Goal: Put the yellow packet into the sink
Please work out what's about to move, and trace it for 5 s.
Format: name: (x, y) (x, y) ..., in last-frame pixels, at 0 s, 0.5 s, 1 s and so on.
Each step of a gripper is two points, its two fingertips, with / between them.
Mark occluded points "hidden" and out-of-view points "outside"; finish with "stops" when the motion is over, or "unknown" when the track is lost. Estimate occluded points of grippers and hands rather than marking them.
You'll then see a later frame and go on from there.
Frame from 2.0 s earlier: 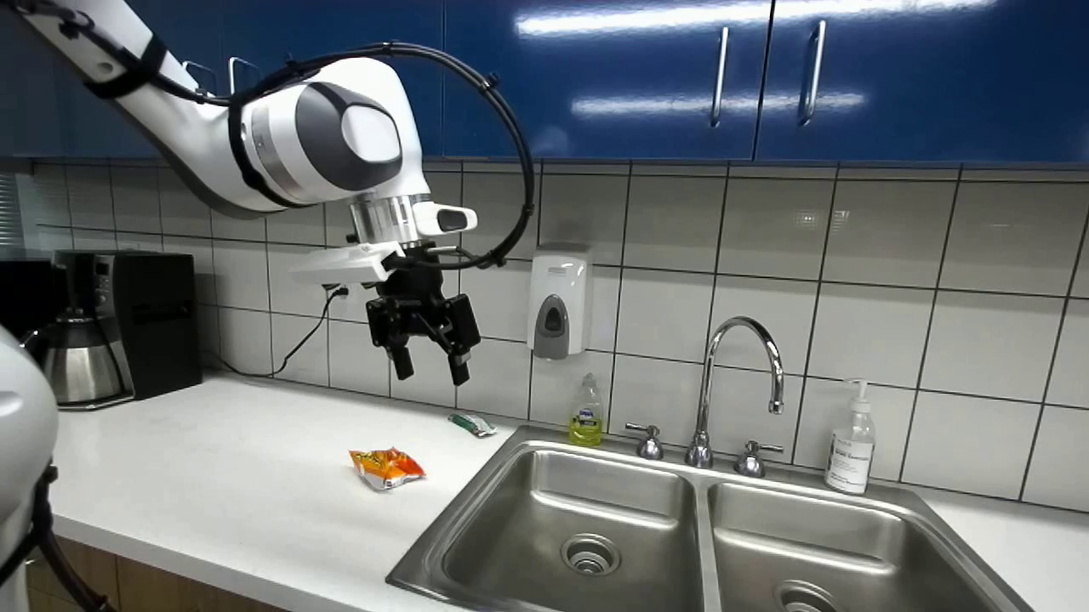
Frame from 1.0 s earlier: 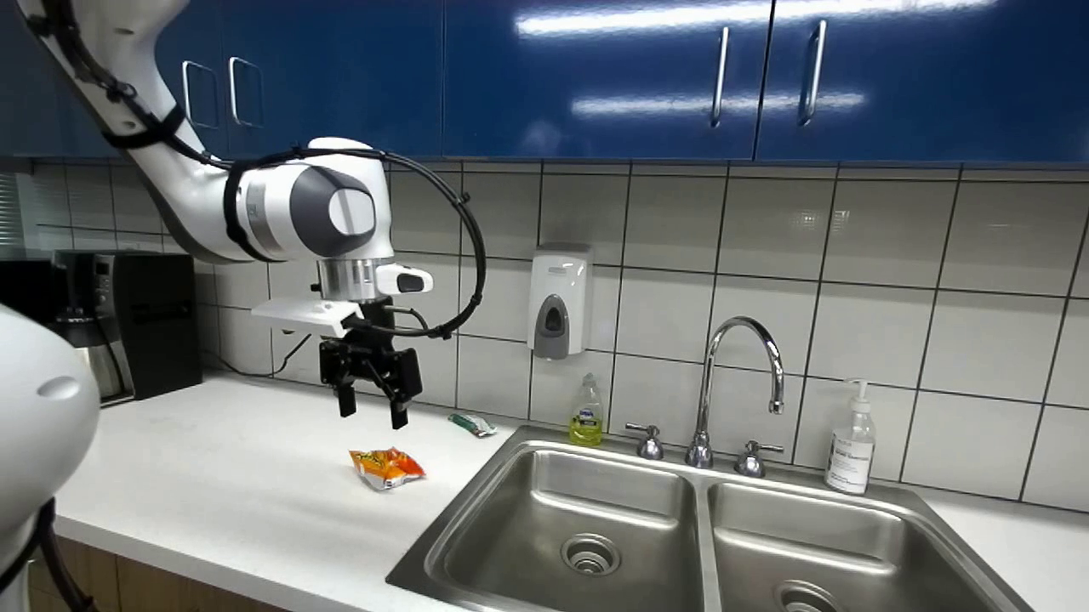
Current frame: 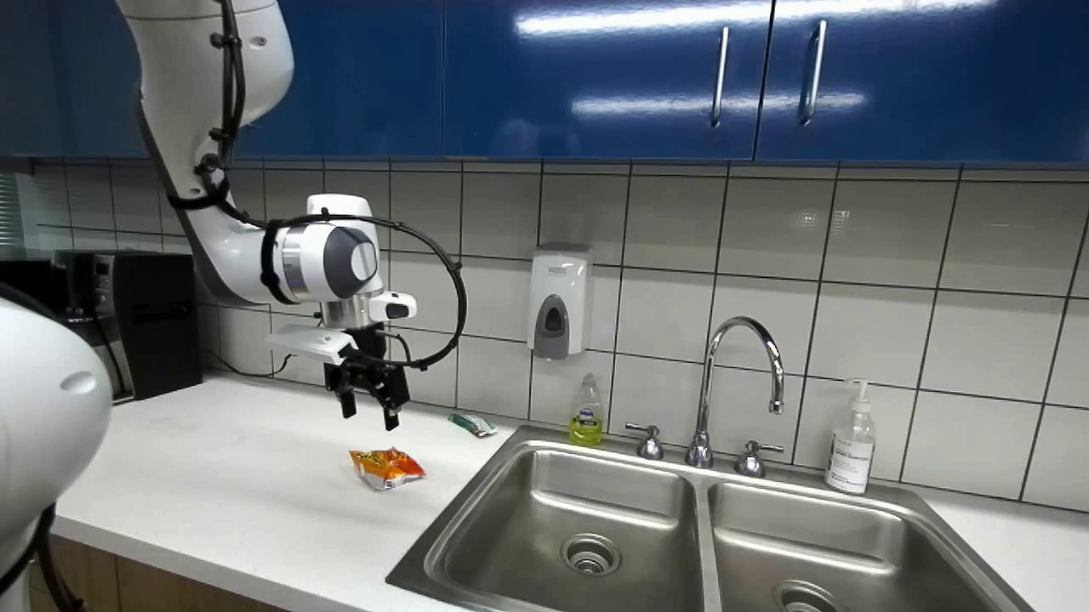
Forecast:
gripper: (392, 426)/(350, 417) (394, 428)/(356, 419) (406, 441)/(371, 433) (415, 452)/(381, 444) (415, 457)/(382, 450) (406, 463)/(375, 453) (406, 462)/(376, 451) (406, 464)/(379, 454) (398, 466)/(387, 462) (397, 461)/(395, 460) (403, 456)/(402, 455)

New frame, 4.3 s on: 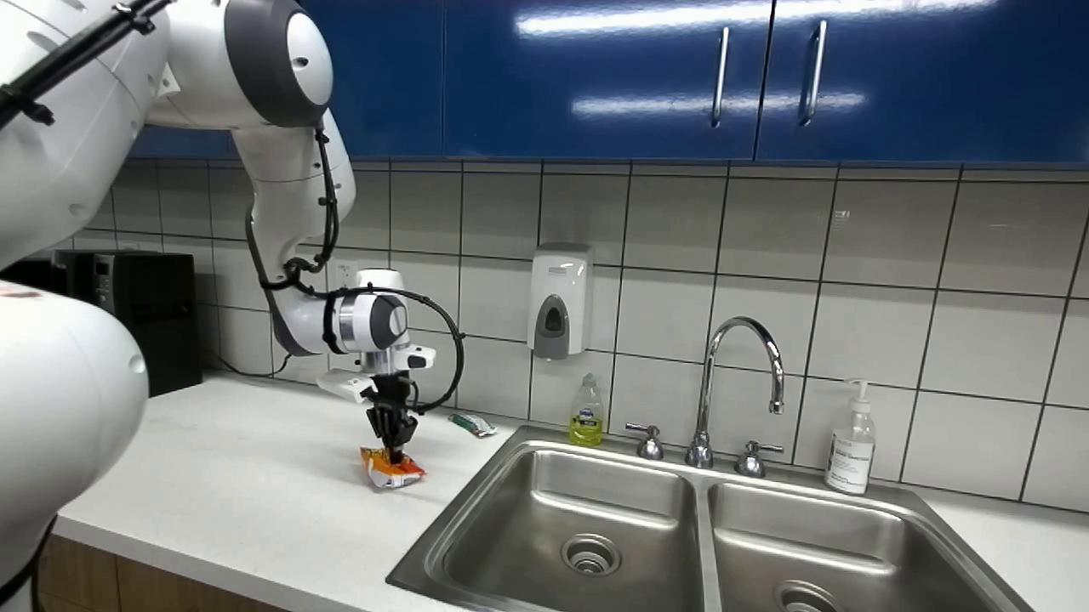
yellow-orange snack packet: (391, 468) (396, 466) (418, 449) (440, 432) (488, 429) (554, 441) (583, 484) (595, 543) (600, 592) (598, 601) (596, 605)
gripper: (396, 462)/(393, 461) (400, 460)/(399, 459) (411, 434)/(410, 434) (433, 415)/(432, 415) (492, 421)/(491, 421) (562, 436)/(561, 435) (591, 472)/(590, 471) (600, 543)/(599, 542) (609, 597)/(608, 596) (619, 607)/(605, 593) (638, 557)/(604, 531)

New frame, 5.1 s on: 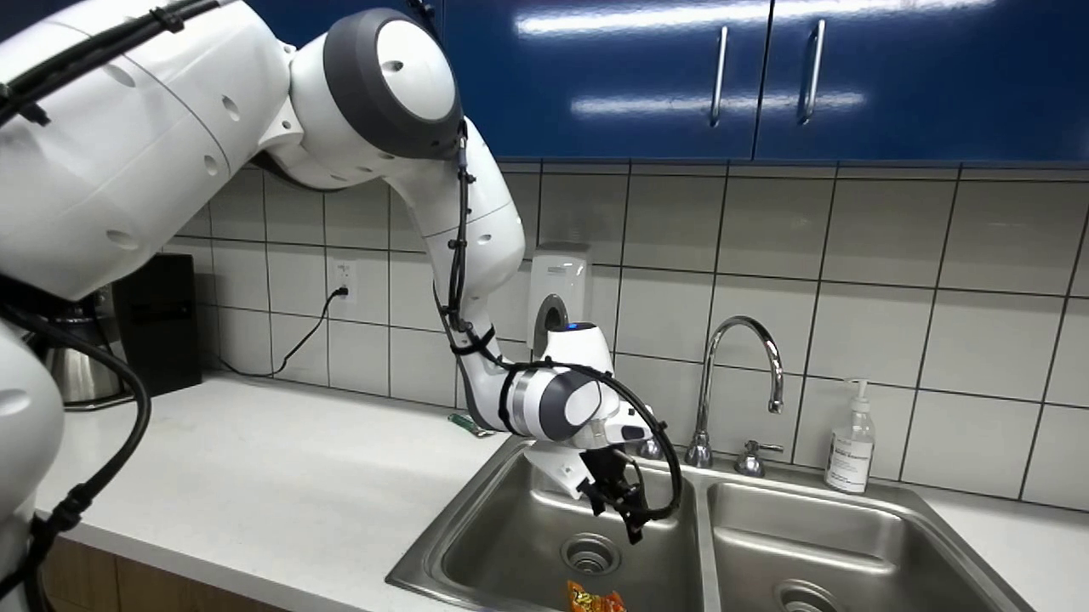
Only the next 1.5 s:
gripper: (636, 541)/(600, 517) (608, 503)/(563, 486) (582, 504)/(527, 492) (559, 488)/(494, 482)

